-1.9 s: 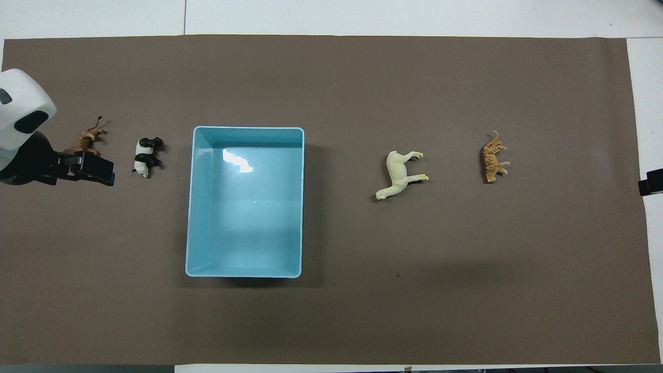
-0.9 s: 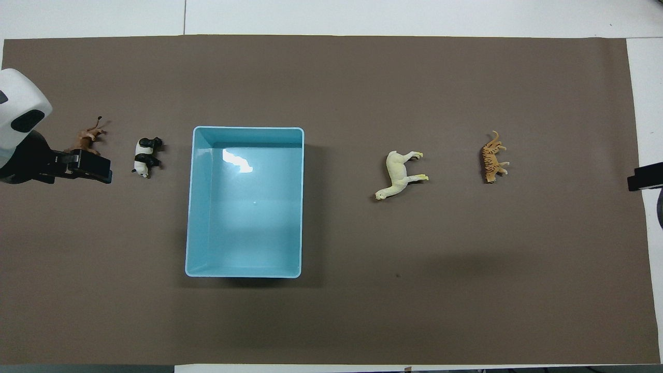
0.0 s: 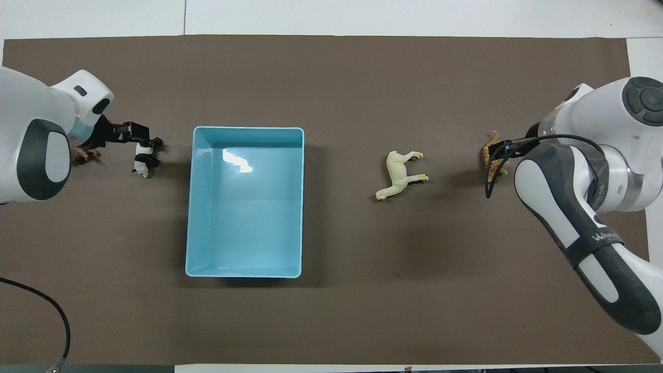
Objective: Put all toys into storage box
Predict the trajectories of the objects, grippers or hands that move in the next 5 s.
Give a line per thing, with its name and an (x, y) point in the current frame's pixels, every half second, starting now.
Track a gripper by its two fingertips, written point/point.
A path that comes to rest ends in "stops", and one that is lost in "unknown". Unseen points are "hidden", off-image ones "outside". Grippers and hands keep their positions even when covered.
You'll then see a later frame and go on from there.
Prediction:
black and white toy panda: (146, 156) (146, 156) (146, 156) (144, 157) (137, 141) (209, 174) (253, 206) hidden hidden hidden (259, 211)
orange toy tiger: (493, 160) (493, 160) (493, 160) (494, 158) (504, 144) (536, 124) (523, 123) hidden hidden hidden (246, 172)
robot's left gripper: (143, 137)/(103, 141) (158, 143)/(122, 145) (164, 148)/(131, 151) (158, 151)/(141, 153) (143, 133)/(125, 137) (224, 159)/(205, 166) (230, 165)/(190, 180) (127, 140)/(84, 148) (92, 132)/(50, 136) (94, 127)/(54, 129) (103, 134)/(66, 135)
robot's right gripper: (533, 151)/(494, 155) (517, 154)/(481, 160) (514, 156)/(479, 162) (502, 160)/(486, 162) (502, 151)/(490, 153) (535, 126)/(521, 129) (535, 126)/(518, 128) (374, 170)/(355, 169) (277, 187)/(262, 186) (273, 191)/(245, 185) (358, 145)/(313, 131)

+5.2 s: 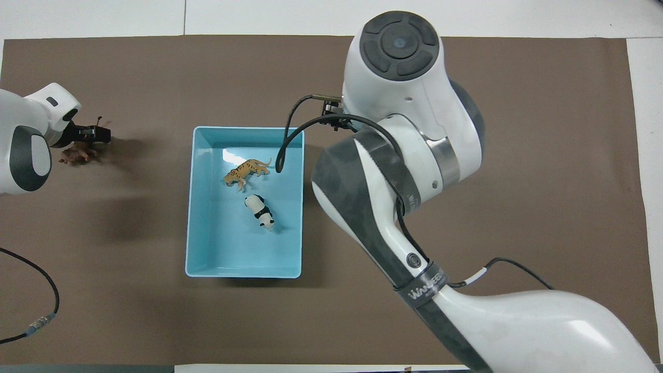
brown toy lion: (84, 146) (83, 145) (83, 144) (88, 141) (144, 154) (229, 196) (226, 196) (226, 196) hidden (224, 195) (224, 195)
orange toy tiger: (246, 172) (246, 172) (246, 172) (246, 172) (246, 171) (247, 168) (246, 165) (245, 166) hidden hidden (239, 159)
cream toy llama: hidden hidden (400, 174) (400, 174) (400, 174) (402, 172) hidden (280, 189) hidden (252, 181) (252, 181)
robot's left gripper: (104, 137)/(67, 137) (105, 137)/(71, 137) (92, 137)/(79, 137) (95, 131)/(81, 133) (158, 144)/(145, 151) (229, 178)/(202, 191) (188, 164)/(146, 182) (133, 185)/(83, 191) (118, 179)/(68, 184) (123, 171)/(73, 176) (121, 169)/(71, 174)
robot's right gripper: (389, 133)/(343, 125) (414, 149)/(376, 153) (418, 159)/(382, 163) (415, 161)/(380, 165) (406, 161)/(387, 164) (404, 159)/(386, 161) (404, 144)/(379, 144) (287, 175)/(261, 173) (259, 181)/(233, 178) (273, 178)/(226, 167) (421, 93)/(370, 83)

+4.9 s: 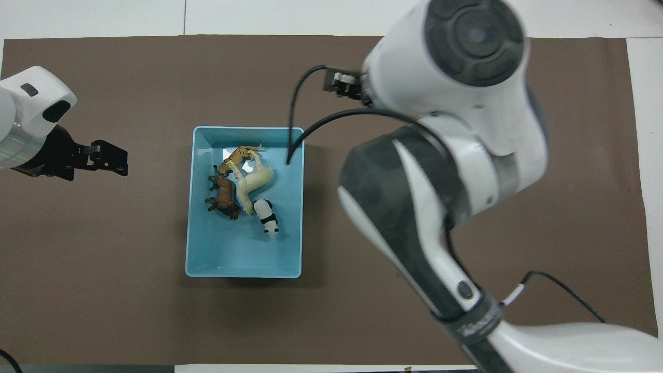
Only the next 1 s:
robot's right gripper: (397, 103)/(346, 90) (548, 87)/(497, 86) (660, 138)/(607, 139)

